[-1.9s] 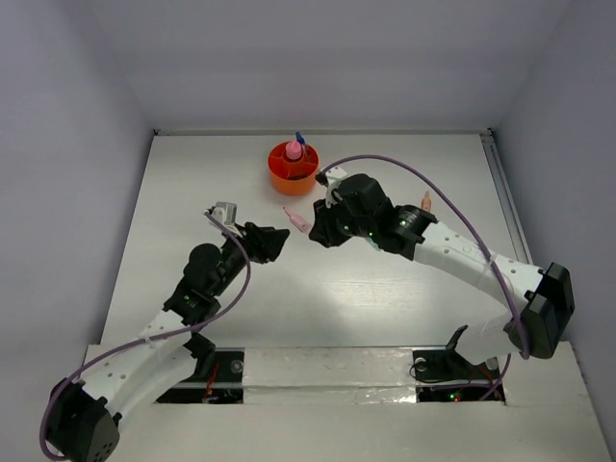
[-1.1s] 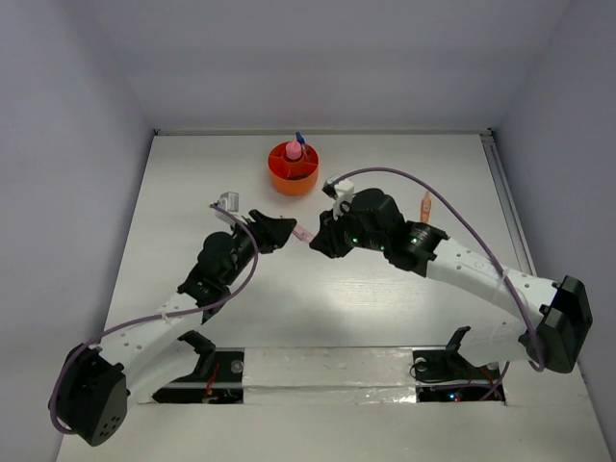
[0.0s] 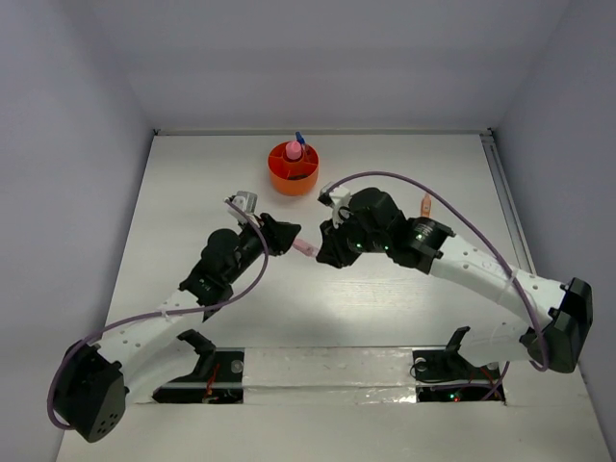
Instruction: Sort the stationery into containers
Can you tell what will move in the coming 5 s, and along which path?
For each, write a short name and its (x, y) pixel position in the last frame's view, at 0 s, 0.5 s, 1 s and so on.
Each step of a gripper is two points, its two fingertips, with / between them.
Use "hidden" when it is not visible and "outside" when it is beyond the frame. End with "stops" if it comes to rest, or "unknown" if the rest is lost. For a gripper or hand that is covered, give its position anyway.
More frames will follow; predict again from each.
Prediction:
pink highlighter: (305, 247) (311, 250) (309, 238) (308, 235) (311, 236) (311, 236) (309, 235) (309, 228) (306, 214) stops
robot's left gripper: (290, 223)/(297, 224) (282, 221)/(296, 224) (287, 230)/(299, 226) (297, 225)/(300, 223) (301, 226)/(304, 226) (304, 221)/(309, 223) (292, 221)/(310, 227) (275, 219)/(292, 226) (293, 236)/(312, 247) (288, 219)/(309, 230) (294, 216)/(310, 226)
robot's right gripper: (317, 258)/(321, 254) (325, 266)/(329, 262) (321, 248)/(325, 244) (315, 248)/(320, 244) (323, 247)/(327, 243) (321, 229)/(326, 224) (310, 217)/(315, 213) (310, 209)/(316, 205) (309, 193)/(314, 189) stops

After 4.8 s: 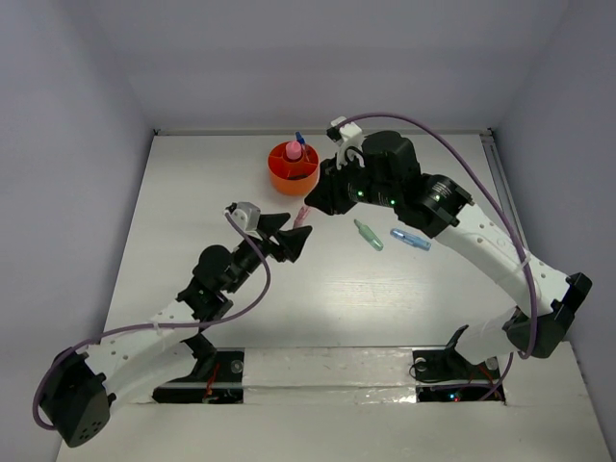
pink highlighter: (301, 217) (304, 212) (304, 212) (305, 213) (308, 222) (308, 226) (306, 227) (304, 234) (301, 236) (293, 239) (290, 239)
robot's left gripper: (290, 214)/(309, 225) (294, 218)/(307, 226) (299, 221)/(303, 224) (300, 224)/(304, 226) (307, 234)/(311, 236) (305, 237)/(309, 240) (304, 235)/(308, 237) (302, 239)/(306, 241) (299, 240)/(303, 242) (291, 244)/(295, 246) (287, 244)/(291, 246)
robot's right gripper: (306, 197)/(311, 194) (312, 189)/(317, 185) (313, 191)/(318, 188) (313, 196)/(318, 193) (310, 199)/(315, 196) (306, 204)/(311, 201) (301, 212)/(305, 209) (300, 222)/(304, 219) (299, 225)/(303, 223) (287, 231)/(292, 228) (286, 230)/(291, 228)

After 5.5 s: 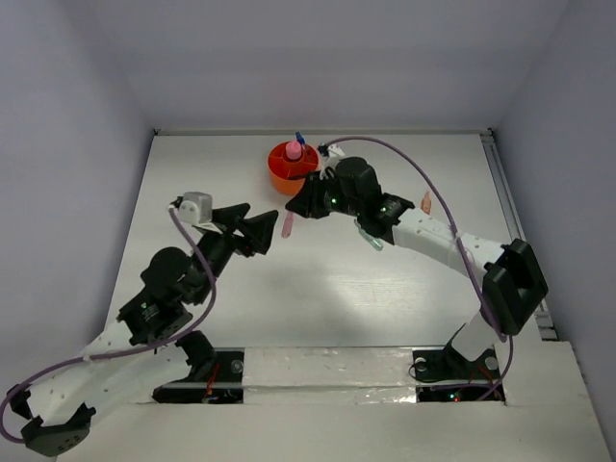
pink highlighter: (288, 223) (282, 185) (275, 160) hidden (272, 165) stops
green highlighter: (369, 235) (369, 235) (369, 235) (369, 235) (369, 235) (369, 235) (369, 235) (367, 236) (362, 235) (352, 229) (339, 220)
robot's left gripper: (252, 204)/(277, 210) (212, 212)/(248, 217) (201, 216)/(239, 218) (197, 212)/(236, 213) (203, 206)/(241, 208) (221, 206)/(255, 214) (225, 206)/(258, 215) (231, 206)/(262, 214) (259, 229)/(285, 233) (287, 248)/(311, 253) (323, 240)/(331, 243)
robot's right gripper: (286, 205)/(291, 204) (277, 166)/(282, 164) (272, 143)/(278, 140) (270, 159)/(286, 149) (312, 158)/(316, 157) (363, 226)/(380, 223) (356, 222)/(366, 218) (360, 223)/(362, 222) (359, 222)/(359, 222) (343, 193)/(343, 193) (332, 200)/(332, 200)

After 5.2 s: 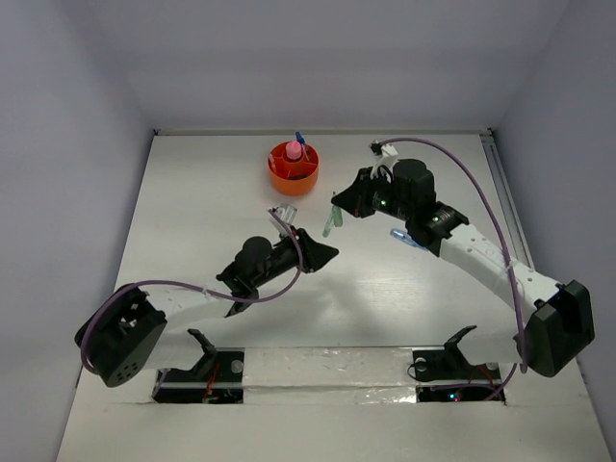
green highlighter: (334, 217) (333, 220) (331, 221) (330, 221) (331, 224) (332, 226) (328, 234) (319, 250) (321, 253) (329, 251) (334, 249)
robot's left gripper: (332, 247)/(337, 248) (338, 233)/(345, 235) (334, 225)/(342, 226) (337, 226)/(341, 227) (340, 232)/(343, 232) (340, 231)/(343, 232) (335, 235)/(338, 236) (320, 266)/(322, 269) (334, 257)/(336, 261) (339, 258)/(341, 262) (337, 267)/(339, 271)
robot's right gripper: (333, 198)/(333, 198) (333, 203)/(333, 203) (329, 206)/(330, 206) (332, 207)/(332, 207) (331, 207)/(331, 207) (334, 209)/(334, 209) (324, 219)/(344, 213) (335, 207)/(348, 205) (323, 233)/(331, 243) (314, 240)/(318, 252) (315, 234)/(315, 235)

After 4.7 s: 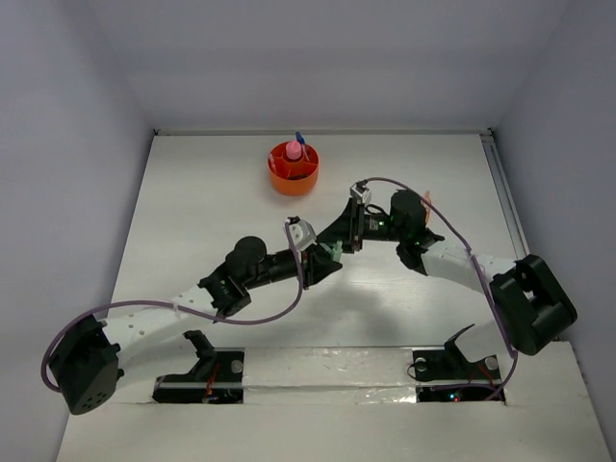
green highlighter: (332, 250) (335, 248) (337, 246) (339, 244) stops
robot's right gripper: (315, 239)/(316, 245) (315, 232)/(315, 233) (327, 220)/(328, 219) (334, 222)/(335, 220) (335, 219)/(336, 218) (335, 218)/(336, 216) (336, 220)/(336, 218) (335, 222)/(336, 220) (334, 224)/(335, 221) (335, 230)/(336, 227) (335, 228)/(335, 226)

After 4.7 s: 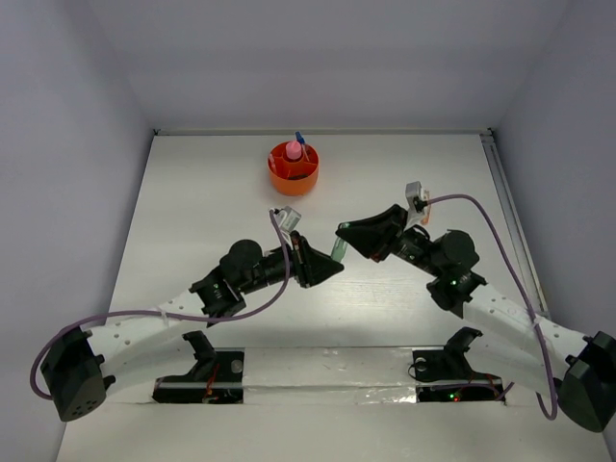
green highlighter: (340, 246) (339, 238) (335, 231) (330, 228) (328, 227) (324, 219) (323, 222) (324, 225) stops
robot's left gripper: (339, 259)/(342, 261) (336, 252)/(339, 253) (325, 236)/(328, 236) (319, 232)/(321, 232) (316, 229)/(318, 230) (315, 220)/(319, 221) (313, 218)/(316, 220) (313, 223)/(318, 225) (311, 232)/(318, 233) (314, 234)/(318, 236) (317, 236)/(319, 237)
robot's right gripper: (335, 233)/(336, 230) (338, 221)/(338, 220) (341, 220)/(340, 220) (337, 220)/(337, 221) (336, 214)/(336, 214) (328, 204)/(329, 205) (331, 201)/(331, 201) (333, 203)/(334, 203) (335, 203)/(336, 203) stops

